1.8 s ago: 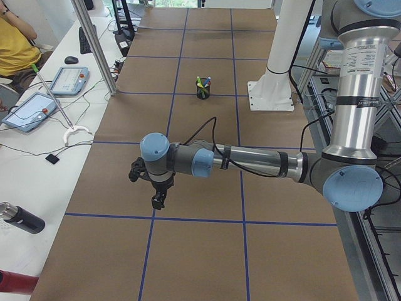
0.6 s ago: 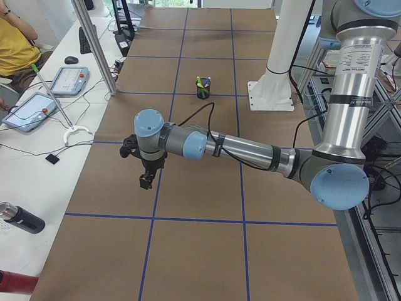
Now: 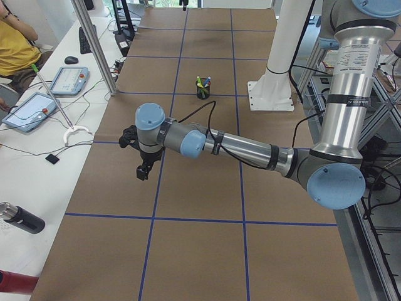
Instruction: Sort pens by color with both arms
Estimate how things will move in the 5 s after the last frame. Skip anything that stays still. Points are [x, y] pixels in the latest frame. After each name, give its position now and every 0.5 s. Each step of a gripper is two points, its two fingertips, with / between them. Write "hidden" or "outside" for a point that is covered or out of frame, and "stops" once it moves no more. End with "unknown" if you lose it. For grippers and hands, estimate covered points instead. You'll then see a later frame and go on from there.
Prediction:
robot's left gripper: [145, 177]/[158, 160] [145, 167]/[156, 151] [146, 165]/[157, 148] stops
robot's right gripper: [184, 12]/[180, 7] [181, 24]/[180, 20] [187, 39]/[188, 36] [196, 55]/[198, 50] [204, 67]/[206, 60] [210, 75]/[211, 69] [209, 79]/[209, 74] [209, 80]/[208, 75] stops

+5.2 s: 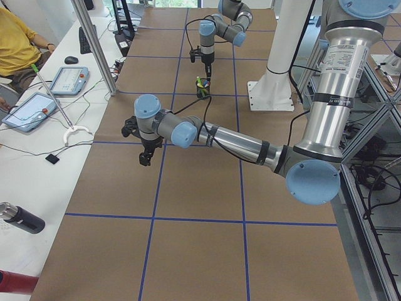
blue pen: [204, 86] [203, 77] [202, 68] [197, 62] [178, 66] [160, 70] [154, 73] [153, 74] [154, 75] [154, 75] hidden
robot's left gripper: [148, 164]/[159, 148] [148, 164]/[159, 148] [148, 164]/[159, 147] [148, 164]/[159, 147] [148, 163]/[159, 147] [148, 163]/[159, 147] [149, 164]/[159, 147] [148, 164]/[158, 149] [147, 164]/[158, 148] [146, 160]/[156, 144] [152, 139]/[159, 123]
robot's right gripper: [209, 81]/[208, 79] [208, 78]/[208, 76] [210, 61]/[209, 60] [205, 56]/[205, 54] [187, 64]/[187, 62] [167, 70]/[167, 68] [159, 75]/[159, 73] [160, 75]/[160, 73] [160, 75]/[161, 72] [160, 77]/[161, 68] [161, 71]/[163, 63]

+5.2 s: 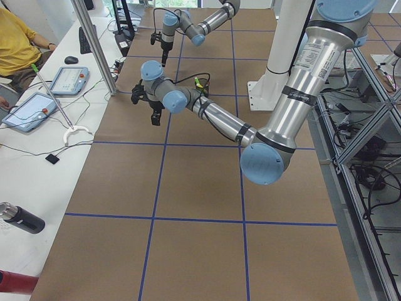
white marker with red cap: [203, 88] [203, 88] [203, 88] [203, 88] [203, 88] [203, 88] [203, 88] [202, 80] [202, 71] [200, 64] [194, 66]
robot's left gripper: [158, 124]/[163, 109] [179, 102]/[181, 88] [199, 92]/[200, 79] [208, 86]/[208, 78] [208, 87]/[209, 80] [209, 86]/[209, 82] [209, 85]/[209, 83] [210, 81]/[210, 78] [209, 71]/[210, 69] [207, 64]/[207, 61] [200, 65]/[201, 63]
robot's right gripper: [164, 67]/[165, 59] [169, 57]/[169, 50] stops

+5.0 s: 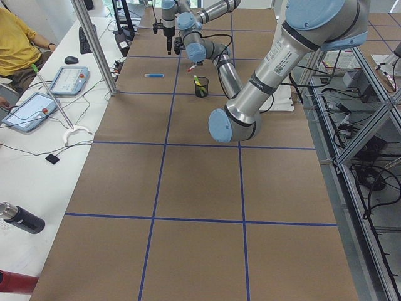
white marker with red cap: [195, 66] [181, 70] [163, 71] [158, 74] [156, 78] [156, 77] [157, 79] stops
robot's left gripper: [201, 65]/[201, 62] [187, 70]/[187, 68] [170, 72]/[170, 70] [161, 74]/[161, 72] [164, 79]/[165, 77] [164, 78]/[164, 76] [163, 80]/[164, 74] [163, 77]/[165, 66] [165, 79]/[167, 67] [167, 88]/[171, 75] [169, 98]/[175, 84]
robot's right gripper: [170, 55]/[170, 49] [171, 55]/[171, 48] [171, 55]/[171, 48] [171, 55]/[171, 48] [171, 55]/[172, 48] [171, 55]/[172, 49] [171, 55]/[171, 49] [171, 55]/[171, 48] [171, 53]/[171, 46] [176, 54]/[177, 49] [186, 62]/[187, 58]

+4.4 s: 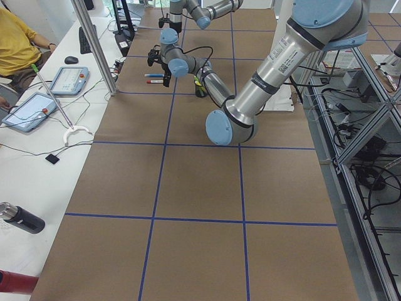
robot's left gripper: [167, 86]/[171, 74] [169, 96]/[175, 83] [170, 103]/[176, 89] stops
robot's right gripper: [174, 53]/[176, 48] [184, 60]/[186, 56] [193, 70]/[194, 67] [194, 76]/[194, 73] [193, 79]/[193, 76] [195, 80]/[194, 78] [196, 80]/[196, 79] [196, 79]/[196, 78] [193, 71]/[193, 70] [184, 53]/[185, 53] [171, 48]/[171, 47]

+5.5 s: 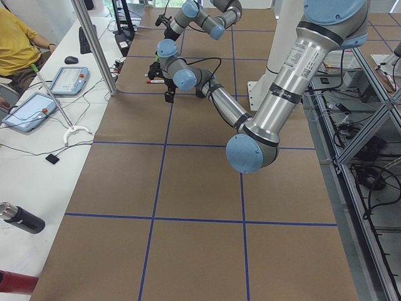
green pen: [160, 54] [154, 65] [149, 76] [152, 83] [159, 85] stops
robot's left gripper: [172, 103]/[178, 89] [172, 103]/[178, 90] [172, 104]/[178, 90] [174, 103]/[180, 89] [174, 102]/[180, 88] [175, 98]/[180, 83] [181, 86]/[183, 72] [183, 79]/[184, 67] [188, 79]/[189, 70] [193, 82]/[193, 76] [193, 82]/[193, 77]
robot's right gripper: [156, 56]/[157, 54] [146, 65]/[147, 63] [144, 70]/[145, 68] [146, 75]/[149, 71] [144, 76]/[150, 70] [144, 70]/[149, 63] [153, 56]/[155, 48] [163, 43]/[163, 37] stops

